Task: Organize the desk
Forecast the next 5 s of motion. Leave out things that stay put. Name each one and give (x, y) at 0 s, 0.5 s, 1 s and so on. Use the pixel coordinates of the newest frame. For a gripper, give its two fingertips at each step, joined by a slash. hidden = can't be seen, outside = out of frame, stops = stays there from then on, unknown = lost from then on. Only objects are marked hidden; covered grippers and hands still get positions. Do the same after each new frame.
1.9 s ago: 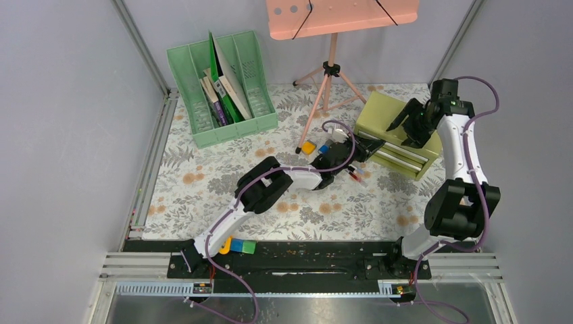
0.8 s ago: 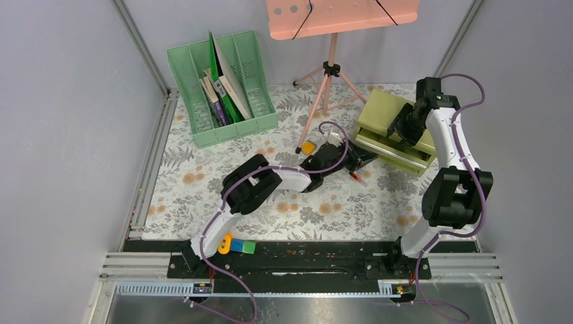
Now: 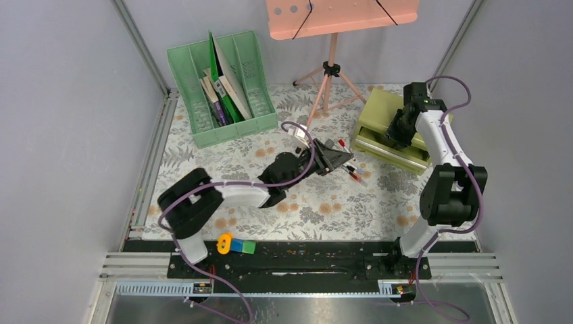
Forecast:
robot's left gripper: (347, 156)/(352, 154) (315, 141)/(324, 139) (299, 139)/(312, 135) (276, 139)/(292, 136) (248, 142)/(266, 138) (231, 151)/(253, 143) (230, 151)/(254, 143) (230, 151)/(254, 144) (230, 151)/(254, 144) (229, 151)/(254, 144) (238, 154)/(262, 146)
robot's right gripper: (386, 143)/(393, 147) (386, 147)/(387, 147) (384, 146)/(384, 146) (379, 145)/(383, 146) (352, 150)/(371, 155) (325, 151)/(348, 157) (310, 137)/(331, 142) (318, 143)/(331, 146) (323, 147)/(335, 150) stops

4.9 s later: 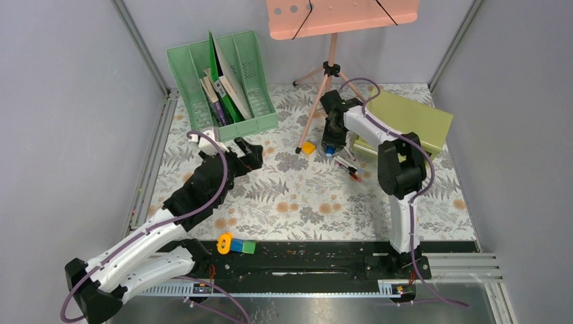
blue and grey eraser: (330, 149) (334, 151) (352, 155) (373, 154) (381, 146) (379, 144) (376, 141) (372, 137) (372, 137) (374, 142) (374, 145)
robot's left gripper: (236, 153)/(260, 146) (258, 164)/(280, 156) (261, 172)/(278, 159) (256, 169)/(272, 155) (254, 169)/(271, 155) (252, 170)/(269, 156) stops
robot's right gripper: (326, 151)/(333, 152) (322, 146)/(330, 148) (345, 159)/(353, 162) (369, 151)/(376, 155) (377, 139)/(382, 145) (378, 138)/(381, 145) (378, 126)/(384, 146) (375, 124)/(384, 146) (374, 126)/(388, 146) (375, 142)/(395, 157) (374, 145)/(395, 159)

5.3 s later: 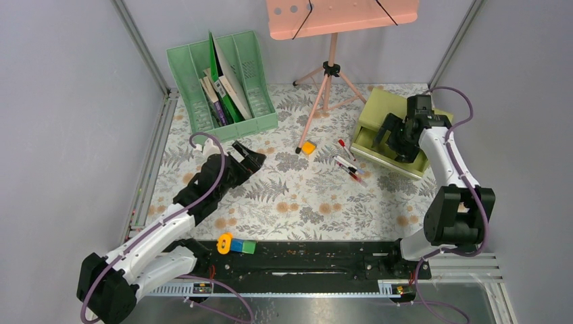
yellow eraser: (309, 148) (309, 148) (309, 148) (309, 148) (309, 148) (309, 148) (309, 148) (307, 152) (301, 156) (295, 158) (295, 158)
robot's left gripper: (246, 169)/(263, 155) (242, 168)/(260, 155) (233, 168)/(256, 160) stops
robot's right gripper: (373, 146)/(395, 159) (368, 139)/(393, 149) (326, 147)/(351, 150) (300, 146)/(320, 150) (314, 138)/(322, 141) (315, 141)/(318, 142) (314, 138)/(316, 139) (313, 147)/(315, 148) (307, 158)/(310, 159) (302, 152)/(322, 155) (292, 154)/(313, 155)

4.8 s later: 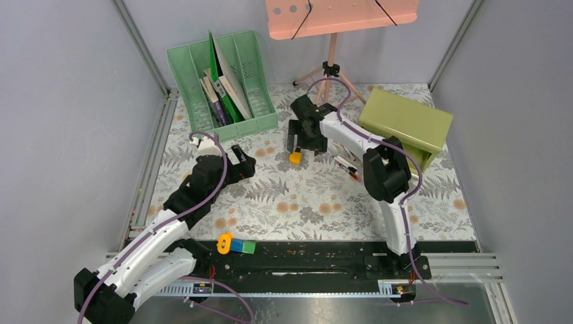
yellow eraser: (295, 158) (295, 158) (295, 158) (297, 162) (302, 167) (313, 174) (327, 180) (358, 155) (377, 143) stops
robot's right gripper: (293, 152)/(315, 154) (289, 157)/(309, 158) (290, 156)/(305, 157) (292, 160)/(306, 160) (291, 157)/(306, 158) (307, 176)/(323, 177) (319, 177)/(335, 178) (352, 148)/(367, 154) (372, 136)/(388, 142) (375, 136)/(390, 142) (372, 135)/(395, 144)

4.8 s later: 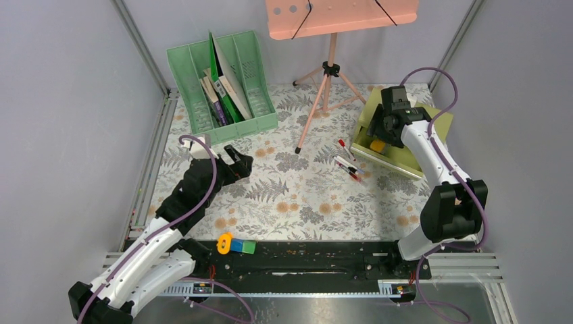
olive green drawer with silver handle: (389, 153) (389, 153) (389, 153) (389, 153) (390, 151) (393, 147) (396, 141) stops
robot's right gripper: (373, 136)/(393, 143) (370, 133)/(394, 143) (370, 161)/(394, 171) (365, 177)/(387, 186) (369, 174)/(385, 181) (379, 164)/(386, 167) (384, 151)/(389, 153) (383, 140)/(388, 142) (381, 139)/(388, 142) (374, 150)/(393, 161) (372, 167)/(394, 181)

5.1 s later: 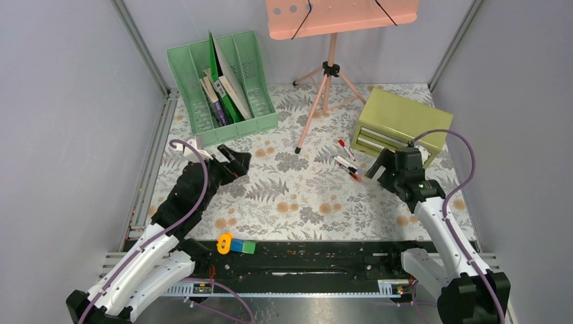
robot's left gripper: (228, 162)/(249, 153) (229, 162)/(249, 153) (266, 171)/(285, 165) (337, 182)/(351, 175) (370, 174)/(380, 164) (374, 166)/(384, 156) (372, 156)/(379, 148) (376, 145)/(380, 139) (376, 144)/(378, 140) (377, 142)/(378, 140) (373, 145)/(375, 143)
robot's right gripper: (369, 172)/(390, 185) (357, 172)/(371, 189) (366, 151)/(384, 165) (379, 159)/(399, 174) (386, 172)/(408, 187) (387, 177)/(409, 191) (388, 179)/(411, 193) (388, 180)/(411, 193) (388, 180)/(412, 193) (385, 177)/(408, 189) (378, 155)/(403, 167)

